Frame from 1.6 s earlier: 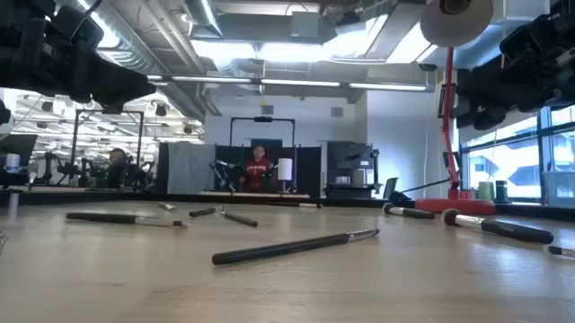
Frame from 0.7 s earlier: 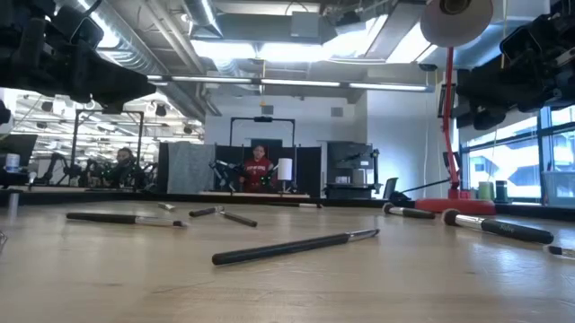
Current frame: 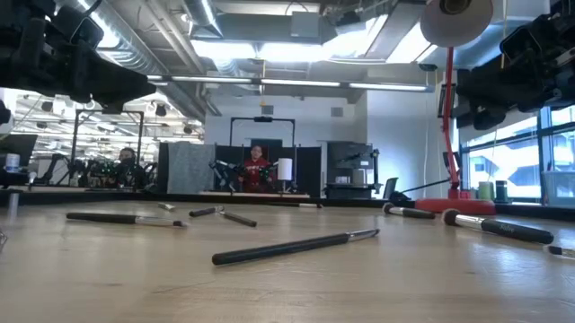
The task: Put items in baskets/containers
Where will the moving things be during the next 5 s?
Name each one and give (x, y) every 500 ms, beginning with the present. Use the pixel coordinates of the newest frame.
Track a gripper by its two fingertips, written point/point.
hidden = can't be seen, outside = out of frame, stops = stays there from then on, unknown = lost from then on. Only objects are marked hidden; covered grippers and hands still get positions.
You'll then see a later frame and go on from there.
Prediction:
thin makeup brush with silver ferrule: (295, 205) (295, 205) (295, 205) (295, 205) (295, 205) (295, 205) (295, 205) (295, 205) (295, 205) (294, 198) (292, 180)
robot's left gripper: (155, 90)/(147, 82) (157, 90)/(150, 84) (160, 91)/(155, 86) (161, 53)/(159, 46) (203, 96)/(207, 96) (284, 145)/(286, 149) (320, 181)/(319, 185) (330, 184)/(329, 185) (313, 179)/(315, 180) (293, 202)/(292, 204) (287, 207)/(287, 207)
robot's right gripper: (463, 93)/(458, 97) (457, 96)/(453, 100) (457, 83)/(453, 88) (437, 84)/(438, 87) (424, 56)/(425, 58) (414, 63)/(415, 66) stops

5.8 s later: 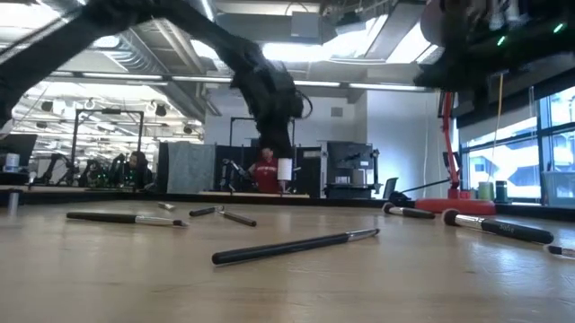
thin makeup brush with silver ferrule: (289, 153) (271, 130) (253, 107) (235, 99) (225, 108) hidden hidden hidden hidden hidden hidden
robot's left gripper: (291, 154)/(291, 154) (277, 105)/(277, 103) (255, 94)/(254, 92) (235, 92)/(234, 90) (155, 156)/(155, 157) (162, 169)/(163, 170) (135, 197)/(138, 197) (138, 193)/(140, 194) (153, 183)/(155, 183) (152, 186)/(154, 185) (158, 177)/(156, 177)
robot's right gripper: (406, 95)/(409, 98) (345, 110)/(349, 126) (268, 76)/(273, 97) (233, 84)/(234, 86) (184, 41)/(186, 43) outside outside outside outside outside (148, 34)/(159, 48)

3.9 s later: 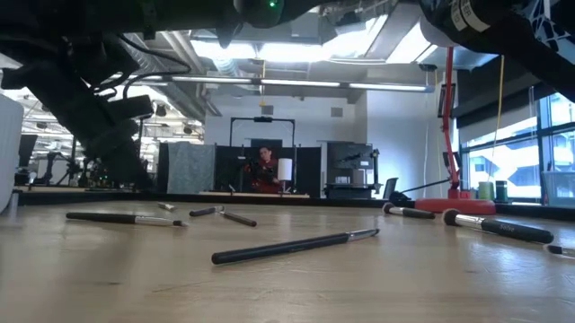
makeup brush with pale bristles: (167, 207) (167, 207) (167, 207) (167, 207) (167, 207) (167, 207) (167, 206) (170, 181) (167, 90) (87, 48) hidden
robot's left gripper: (149, 186)/(151, 186) (155, 183)/(156, 183) (153, 183)/(151, 182) (178, 156)/(176, 154) (185, 168)/(176, 171) (176, 210)/(157, 215) (167, 215)/(163, 216) (195, 180)/(195, 180) (192, 67)/(192, 67) outside outside
robot's right gripper: outside outside/(16, 3) (125, 17)/(138, 32) (251, 12)/(256, 26) (327, 22)/(328, 35) (349, 71)/(349, 81) (350, 74)/(352, 88) (339, 48)/(340, 62) (322, 24)/(325, 36) (318, 31)/(323, 41) (309, 41)/(316, 50)

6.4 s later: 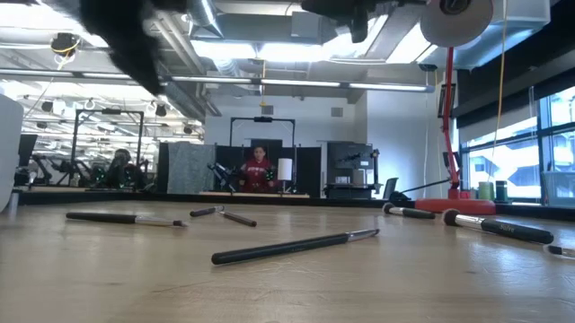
black makeup brush with long silver ferrule: (126, 219) (126, 219) (124, 219) (135, 111) hidden hidden hidden hidden hidden hidden hidden
robot's left gripper: (162, 96)/(157, 84) (185, 221)/(170, 224) (181, 236)/(178, 238) (196, 93)/(196, 93) outside outside (63, 5)/outside (122, 98)/(126, 92) (182, 146)/(192, 144) (221, 205)/(232, 202) (216, 216)/(219, 215)
robot's right gripper: outside/(300, 7) (303, 14)/(308, 27) (302, 4)/(307, 19) (302, 3)/(307, 17) outside/(307, 14) outside/(307, 16) outside/(307, 16) outside/(307, 15) (308, 11)/(312, 29) (310, 16)/(314, 34) (310, 16)/(314, 33)

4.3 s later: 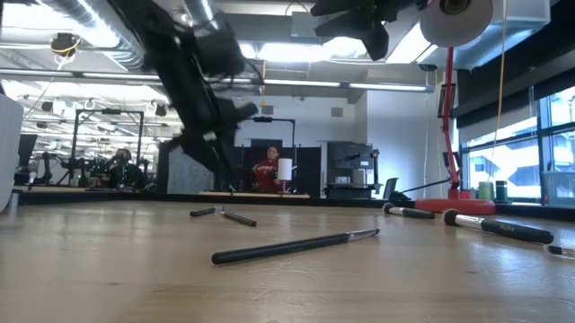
black-handled makeup brush: (207, 212) (207, 212) (183, 199) (78, 77) hidden hidden hidden hidden hidden hidden hidden
robot's left gripper: (224, 178)/(235, 174) (218, 215)/(227, 214) (218, 191)/(218, 191) (168, 55)/(168, 54) outside outside outside outside (37, 16)/outside (99, 3)/outside (64, 78)/(56, 52)
robot's right gripper: (310, 15)/(314, 33) (310, 16)/(314, 33) (310, 16)/(314, 33) (314, 24)/(317, 40) (314, 21)/(318, 38) (315, 17)/(319, 35) (312, 16)/(316, 33) (308, 30)/(313, 45) (303, 33)/(308, 50) (295, 68)/(303, 82) (289, 53)/(296, 68)

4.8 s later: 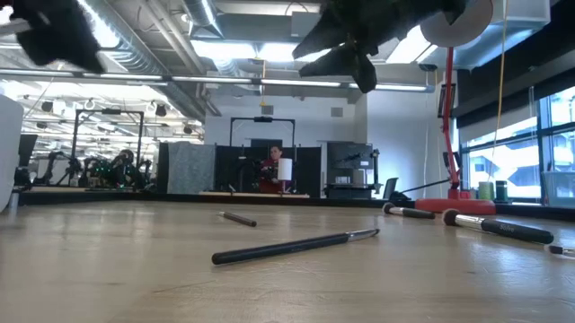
slim black makeup brush: (238, 219) (238, 219) (238, 219) (238, 219) (238, 219) (223, 181) (197, 118) (171, 56) hidden hidden hidden
robot's left gripper: (102, 72)/(96, 52) (85, 43)/(80, 22) (170, 137)/(168, 139) (216, 189)/(225, 187) (211, 216)/(227, 211) (200, 228)/(206, 228) (213, 179)/(213, 179) (182, 54)/(182, 54) outside outside outside
robot's right gripper: (291, 59)/(298, 74) (288, 50)/(294, 65) (300, 58)/(304, 73) (330, 54)/(335, 66) (331, 54)/(335, 66) (331, 55)/(336, 67) (333, 58)/(337, 69) (337, 63)/(342, 75) (334, 58)/(340, 70) stops

